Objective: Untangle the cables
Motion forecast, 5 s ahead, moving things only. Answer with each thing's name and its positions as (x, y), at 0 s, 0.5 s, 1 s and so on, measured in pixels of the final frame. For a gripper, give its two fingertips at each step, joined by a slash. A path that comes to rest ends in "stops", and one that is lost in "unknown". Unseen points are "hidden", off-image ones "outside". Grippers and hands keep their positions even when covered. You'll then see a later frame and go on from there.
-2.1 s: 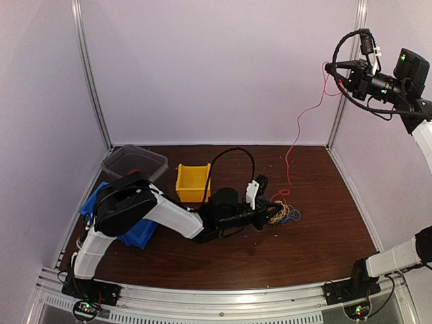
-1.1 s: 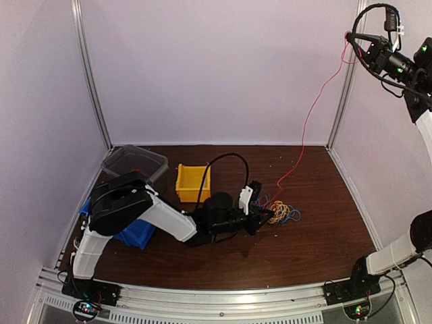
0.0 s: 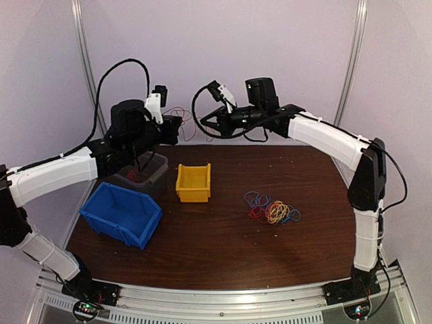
red cable: (187, 123) (157, 136) (148, 150) (140, 162) (137, 166) (137, 173) (136, 176) (136, 176) (136, 176) hidden (136, 176)
robot's left gripper: (181, 120)/(181, 120) (141, 130)/(141, 130) (139, 132)/(139, 132) (139, 141)/(139, 141) (132, 142)/(132, 142) (137, 157)/(140, 157) (140, 146)/(152, 144) (194, 162)/(203, 167) (246, 192)/(259, 200) (269, 191)/(282, 198) (277, 204)/(289, 211)
robot's right gripper: (202, 122)/(202, 122) (159, 135)/(163, 131) (160, 139)/(177, 123) (250, 118)/(264, 101) (288, 158)/(299, 149) (289, 161)/(301, 154) (292, 161)/(304, 153) (310, 162)/(320, 153) (314, 199)/(321, 192) (314, 211)/(320, 206) (306, 214)/(310, 208)

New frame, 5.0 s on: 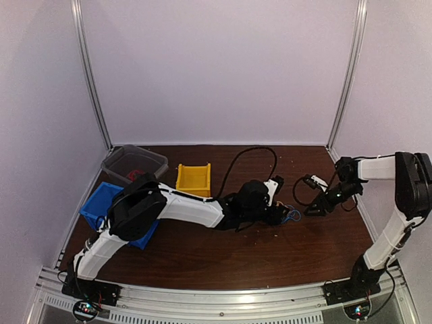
blue cable: (289, 214) (289, 216) (302, 180) (319, 136) (312, 175) (301, 186) (296, 188) (297, 192) stops
robot's left gripper: (276, 205)/(288, 211) (273, 205)/(283, 209) (272, 211)/(276, 212) (270, 212)/(275, 213) (272, 199)/(281, 205) (266, 199)/(275, 209) (280, 195)/(284, 204) (259, 196)/(259, 196) (252, 178)/(261, 182) (258, 204)/(268, 203) (262, 211)/(267, 210)
robot's right gripper: (305, 214)/(309, 209) (295, 216)/(296, 214) (319, 180)/(319, 180) (344, 127)/(344, 127) (331, 158)/(331, 158) (322, 165)/(322, 165) (317, 165)/(317, 165) (316, 170)/(316, 170) (315, 174)/(315, 174) stops

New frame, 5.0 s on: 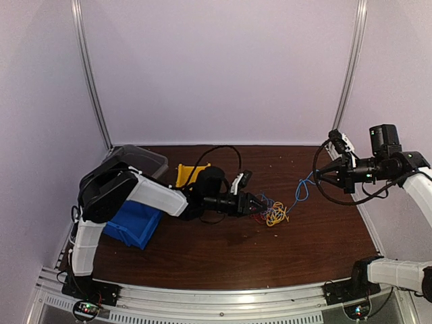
blue cable: (297, 194) (294, 196) (292, 195) (285, 183) (247, 178) (194, 163) (148, 144) (146, 146) (166, 181) (187, 184) (180, 178)
robot's left gripper: (262, 210)/(267, 209) (266, 211)/(270, 208) (269, 208)/(269, 208) (249, 165)/(249, 165) (208, 127)/(208, 127) (178, 90)/(178, 90) (135, 71)/(135, 71) (126, 62)/(126, 62) (166, 138)/(166, 138) (188, 124)/(188, 124) (134, 82)/(134, 82)
robot's right gripper: (316, 175)/(316, 175) (315, 176)/(315, 176) (315, 175)/(315, 175) (314, 193)/(314, 193) (315, 195)/(316, 194) (311, 191)/(314, 184) (307, 193)/(311, 187) stops

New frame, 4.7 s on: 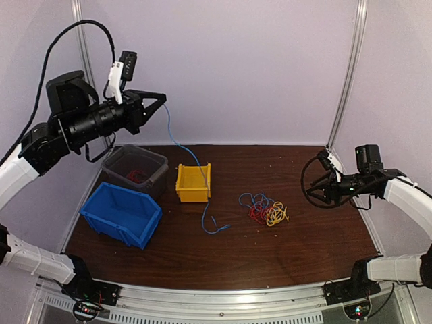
blue cable: (200, 179) (161, 178) (130, 182) (131, 204) (132, 220) stops
yellow cable: (277, 213) (277, 213) (277, 213) (277, 213) (277, 213) (277, 213) (277, 213) (277, 213) (277, 214) (277, 215) (279, 200)
blue cable: (265, 204) (265, 204) (265, 204) (265, 204) (265, 204) (265, 204) (265, 204) (265, 204) (266, 205) (268, 206) (276, 205)
robot's left gripper: (165, 98)/(165, 98) (117, 90)/(117, 90) (116, 132)/(116, 132) (111, 160)/(111, 160) (98, 180)/(123, 185) (181, 152)/(202, 159) (245, 198)/(259, 203) (261, 204)/(272, 207) (265, 207)/(273, 208) (270, 209)/(271, 210) (269, 212)/(269, 212)
robot's right gripper: (307, 192)/(311, 185) (307, 192)/(311, 185) (307, 192)/(311, 185) (306, 193)/(310, 186) (305, 196)/(309, 189) (292, 212)/(297, 204) (284, 218)/(288, 210) (282, 213)/(285, 208) (282, 212)/(284, 210) (281, 210)/(282, 209) (284, 196)/(284, 196)

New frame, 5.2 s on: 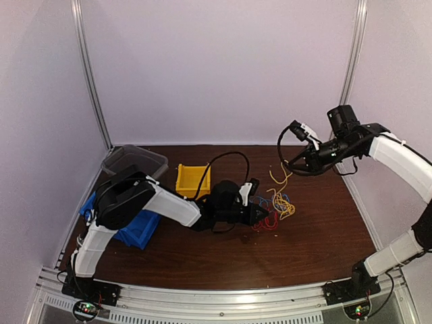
yellow cable: (280, 191) (274, 200) (272, 207) (270, 208) (266, 207) (259, 193) (260, 190) (257, 189) (245, 181) (240, 174) (244, 169)
yellow cable: (285, 209) (281, 226) (280, 228) stops
red cable: (265, 221) (255, 227) (251, 227) (250, 228) (248, 227) (249, 224) (249, 221) (256, 220) (244, 215) (238, 214) (241, 217)
blue cable: (264, 205) (254, 211) (258, 218) (259, 219) (258, 219) (250, 213) (250, 212) (250, 210) (235, 212) (228, 215) (232, 216)
blue cable: (280, 203) (271, 219) (268, 221) (265, 221) (263, 219) (260, 210) (262, 209) (272, 200) (259, 197) (250, 195) (251, 193)
robot's left gripper: (268, 215)/(268, 215) (254, 213)/(261, 216) (266, 194)/(275, 204) (275, 195)/(275, 195) (266, 193)/(266, 193) (262, 176)/(262, 176) (261, 175)/(261, 175) (248, 178)/(248, 178) (233, 137)/(233, 137) (248, 144)/(248, 144) (254, 142)/(254, 142)
robot's right gripper: (288, 167)/(288, 167) (289, 173)/(289, 173) (286, 163)/(286, 163) (287, 153)/(287, 153) (282, 187)/(286, 184) (268, 216)/(270, 211) (268, 206)/(268, 206) (284, 202)/(284, 202) (297, 204)/(299, 201) (273, 194)/(275, 180) (255, 194)/(259, 181)

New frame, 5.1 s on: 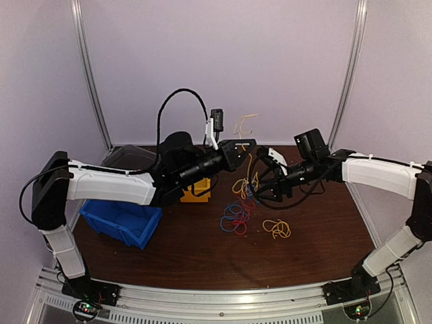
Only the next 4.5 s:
yellow cable: (245, 169) (243, 169) (244, 167) (236, 149) (222, 127) (183, 129) (180, 142) (210, 156) (196, 148) (185, 150)
red cable: (242, 217) (241, 217) (241, 217) (249, 216) (259, 215) (259, 215) (257, 217) (254, 221) stops
blue cable: (251, 193) (252, 189) (254, 193) (267, 188) (280, 184) (279, 197) (268, 211) (248, 217) stops
robot's left gripper: (254, 142)/(254, 142) (253, 141)/(253, 141) (254, 140)/(254, 140) (244, 126)/(244, 126) (185, 71)/(185, 71) (130, 60)/(130, 60) (153, 69)/(153, 69) (204, 100)/(204, 100) (184, 92)/(184, 92) (170, 97)/(170, 97)
robot's right gripper: (255, 195)/(257, 182) (257, 192)/(259, 179) (252, 190)/(252, 188) (276, 191)/(276, 191) (303, 198)/(303, 198) (303, 204)/(303, 204) (296, 207)/(299, 197) (266, 187)/(269, 172) (237, 211)/(240, 198) (232, 216)/(234, 204)

